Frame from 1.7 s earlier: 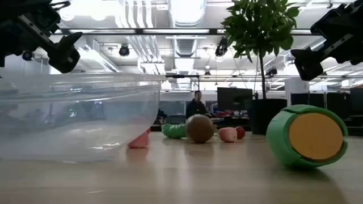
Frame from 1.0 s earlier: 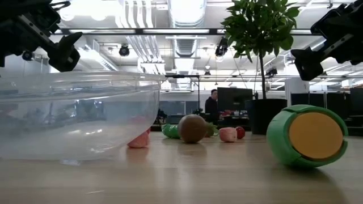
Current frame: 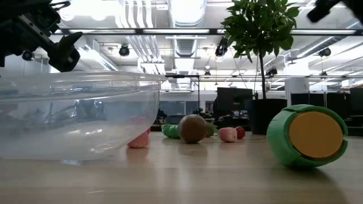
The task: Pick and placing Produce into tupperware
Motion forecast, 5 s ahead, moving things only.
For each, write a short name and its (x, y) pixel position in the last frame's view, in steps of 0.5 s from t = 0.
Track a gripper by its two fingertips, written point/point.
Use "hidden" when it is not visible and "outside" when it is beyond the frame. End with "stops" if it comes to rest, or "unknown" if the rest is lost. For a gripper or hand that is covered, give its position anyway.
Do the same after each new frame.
robot's left gripper: (80, 37)/(55, 9) (80, 38)/(56, 10) (87, 8)/outside outside (98, 44)/(89, 13) (118, 50)/(102, 33) (115, 66)/(96, 52) (111, 85)/(93, 71) (110, 97)/(97, 84) (116, 87)/(104, 75) (110, 96)/(100, 85)
robot's right gripper: outside outside outside outside outside outside/(219, 27) (218, 9)/(223, 36) (220, 16)/(226, 41) stops

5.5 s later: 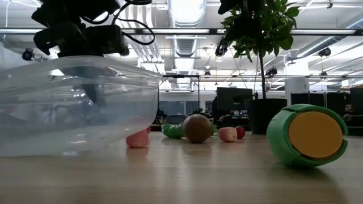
clear plastic container: (70, 107) (63, 84) (57, 60) (40, 109) (46, 114) stops
robot's left gripper: (108, 95)/(103, 90) (104, 79)/(104, 78) (93, 40)/(93, 40) (40, 79)/(40, 79) (49, 80)/(44, 73) (47, 59)/(39, 37) (82, 8)/outside (91, 4)/outside outside outside outside
robot's right gripper: (219, 16)/(225, 41) (219, 16)/(225, 41) (219, 17)/(225, 41) (219, 20)/(226, 44) (223, 24)/(228, 48) (211, 47)/(209, 67) (181, 64)/(179, 73) (171, 58)/(175, 70) (171, 110)/(168, 113) (153, 135)/(147, 128) (133, 134)/(132, 127)

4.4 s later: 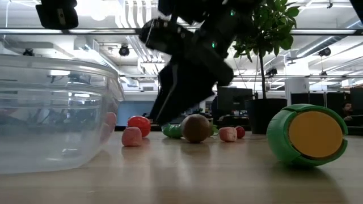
pink toy food piece: (132, 137) (132, 137) (132, 137) (132, 137) (133, 137) (135, 123) (138, 100) (138, 70) (108, 59) (81, 88) (88, 133)
robot's left gripper: outside outside outside outside outside outside outside outside (62, 10)/outside (34, 8)/outside (25, 20)/outside
robot's right gripper: (157, 127)/(150, 121) (132, 133)/(131, 127) (132, 145)/(133, 138) (125, 136)/(128, 132) (129, 139)/(130, 136) (132, 140)/(133, 138) (138, 101)/(139, 100) (139, 74)/(139, 76) (111, 46)/(112, 50) (76, 64)/(81, 69) (104, 64)/(112, 70)

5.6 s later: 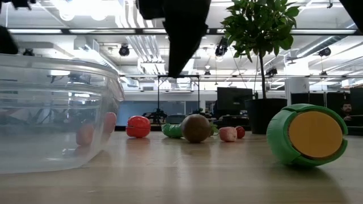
clear plastic container: (48, 114) (48, 114) (59, 114) (67, 113) stops
pink toy food piece: (86, 134) (86, 134) (107, 135) (124, 135) stops
green and yellow toy corn: (307, 136) (307, 136) (307, 136) (307, 136) (307, 136) (307, 136) (307, 136) (307, 136) (308, 136) (311, 135) (288, 125)
robot's left gripper: outside outside outside (29, 118)/(17, 113) (18, 105)/(4, 100) (30, 82)/(12, 74) (37, 83)/(20, 78) (47, 81)/(33, 81) (49, 67)/(35, 62) (51, 58)/(38, 51) (51, 58)/(37, 52)
robot's right gripper: (173, 78)/(175, 78) (175, 61)/(178, 59) (198, 53)/(200, 51) (230, 65)/(231, 64) (295, 64)/(302, 72) (294, 66)/(325, 72) (290, 56)/(333, 66) (280, 65)/outside (266, 124)/(354, 148) (249, 123)/(326, 144) (263, 141)/(330, 159)

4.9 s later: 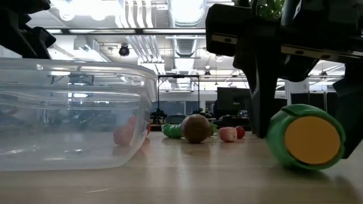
green and yellow toy corn: (306, 137) (219, 74) (135, 35) (66, 93) (21, 128) stops
robot's left gripper: (51, 58)/(38, 51) (51, 58)/(38, 52) (51, 56)/(39, 49) (53, 50)/(42, 41) (54, 44)/(43, 34) (52, 26)/(40, 10) outside (71, 24)/(60, 9) (69, 54)/(62, 42) stops
robot's right gripper: (262, 140)/(335, 160) (195, 90)/(245, 114) (121, 27)/(152, 51) (58, 48)/(104, 79) (170, 51)/(209, 59) (175, 59)/(209, 65) (158, 60)/(189, 67) (166, 75)/(191, 78) (169, 87)/(190, 91) (172, 103)/(192, 109) (165, 100)/(185, 107)

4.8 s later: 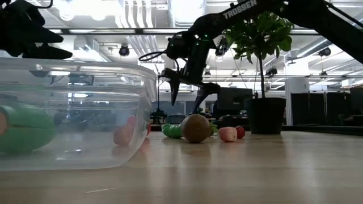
small dark red fruit: (239, 133) (239, 133) (239, 133) (239, 133) (239, 133) (239, 133) (239, 133) (232, 120) (214, 88) (196, 57) hidden
robot's right gripper: (172, 105)/(192, 111) (151, 88)/(174, 97) (150, 81)/(180, 89) (191, 75)/(228, 76) (226, 98)/(266, 92) (225, 127)/(257, 120) (234, 135)/(254, 129) (235, 139)/(251, 133) (236, 139)/(244, 137) (209, 101)/(219, 101) outside

